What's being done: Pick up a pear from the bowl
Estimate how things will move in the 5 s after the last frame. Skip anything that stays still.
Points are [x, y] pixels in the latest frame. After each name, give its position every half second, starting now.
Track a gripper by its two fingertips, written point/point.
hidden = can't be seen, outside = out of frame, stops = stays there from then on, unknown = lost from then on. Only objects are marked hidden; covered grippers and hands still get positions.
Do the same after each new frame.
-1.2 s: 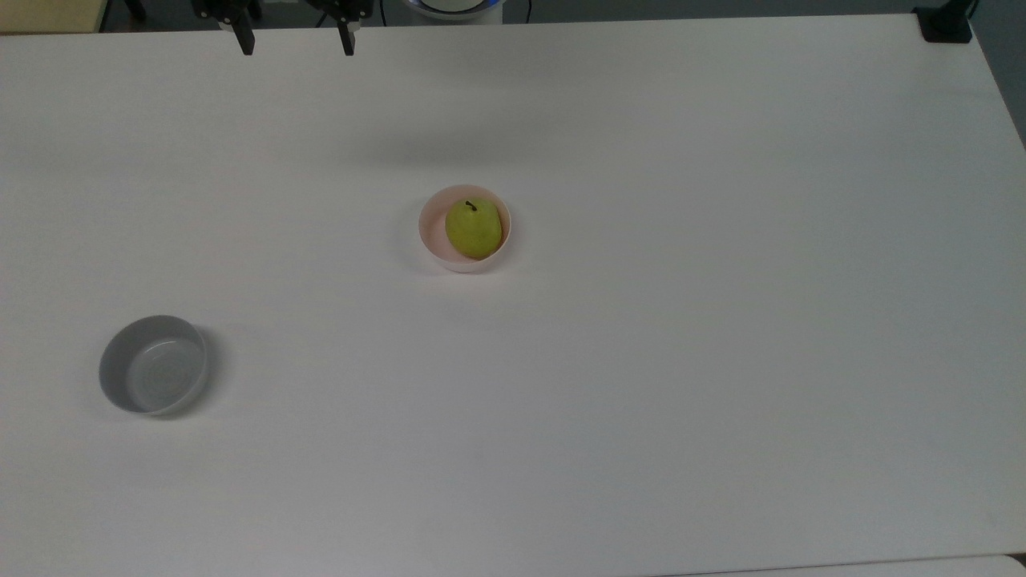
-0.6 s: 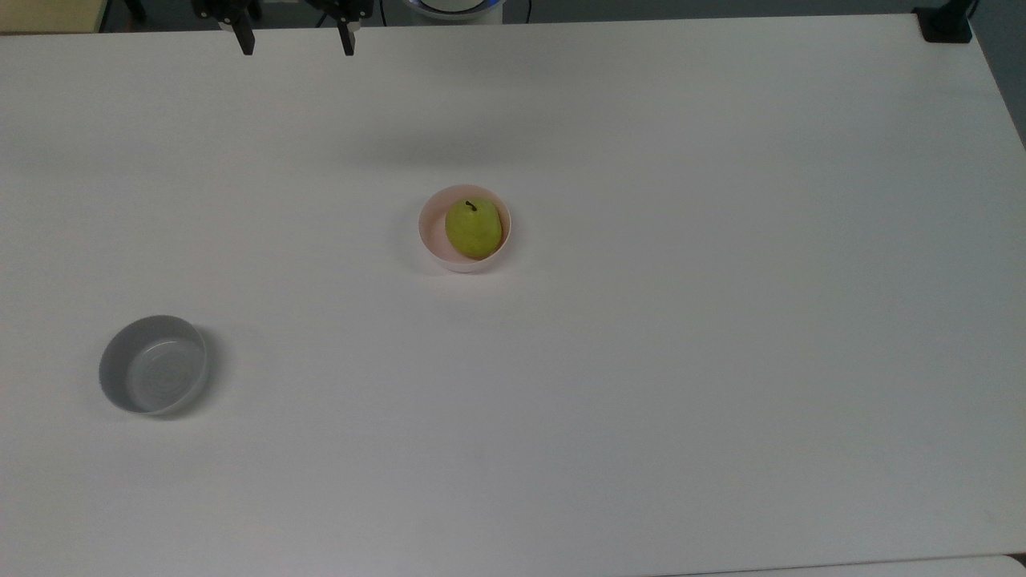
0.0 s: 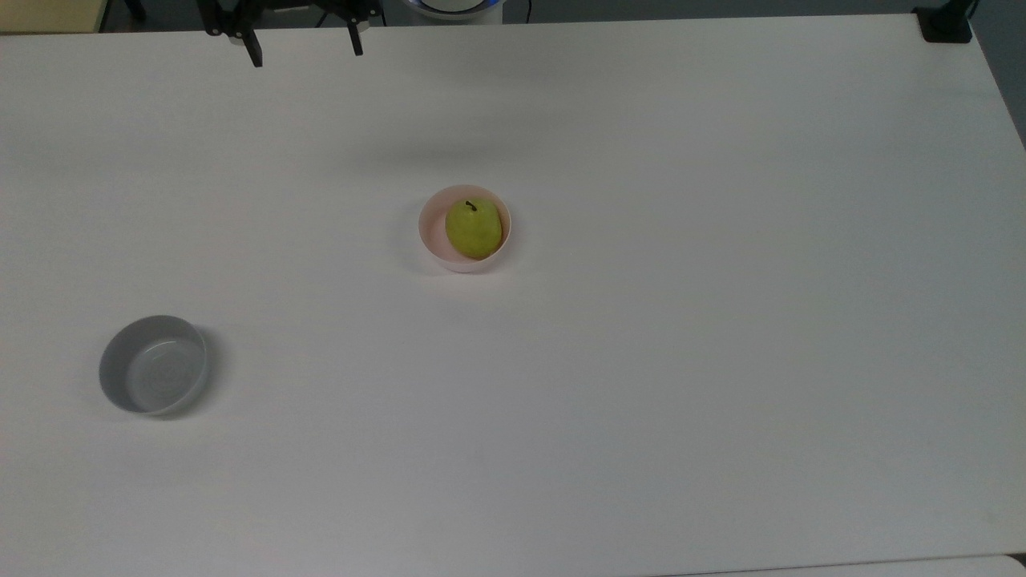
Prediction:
green pear: [475, 228] [475, 228] [475, 228] [475, 228] [475, 229] [468, 225] [445, 206] [379, 152] [278, 133] [197, 159] [171, 210]
black robot gripper: [258, 66]/[359, 54] [342, 110]/[430, 89] [393, 167]/[473, 147] [423, 205]/[496, 187] [446, 227]/[504, 212] [445, 221]/[490, 211] [420, 202]/[468, 193] [347, 147]/[405, 141] [242, 128]/[304, 121] [160, 154]/[221, 146] [135, 205]/[191, 199]

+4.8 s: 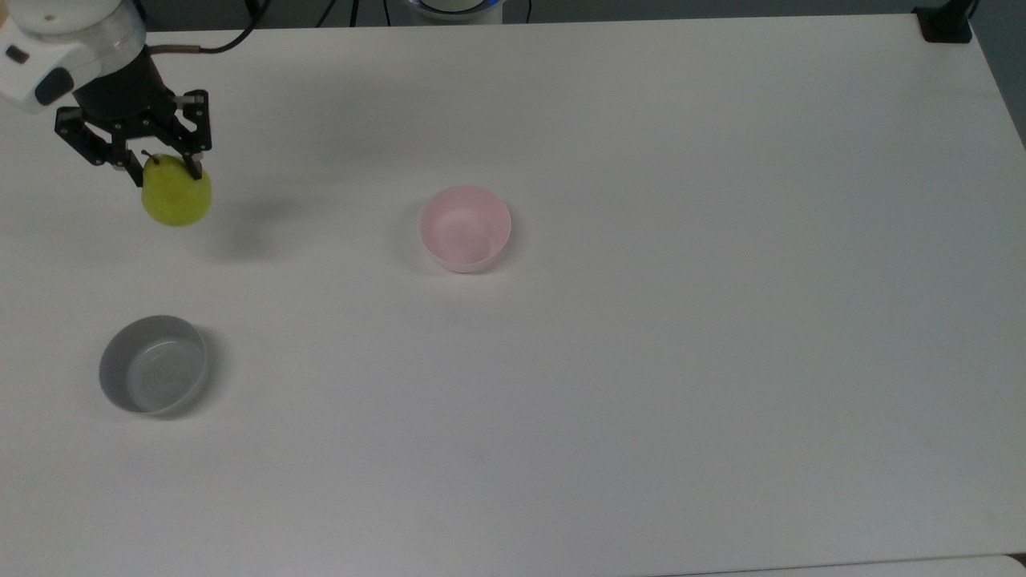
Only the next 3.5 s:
green pear: [176, 191] [165, 233] [175, 252] stops
black robot gripper: [139, 186]/[197, 178] [130, 228]/[185, 223] [139, 245]/[193, 240] [132, 247]/[205, 239] [101, 217]/[188, 211] [131, 127]/[224, 111] outside [293, 50]/[396, 42]

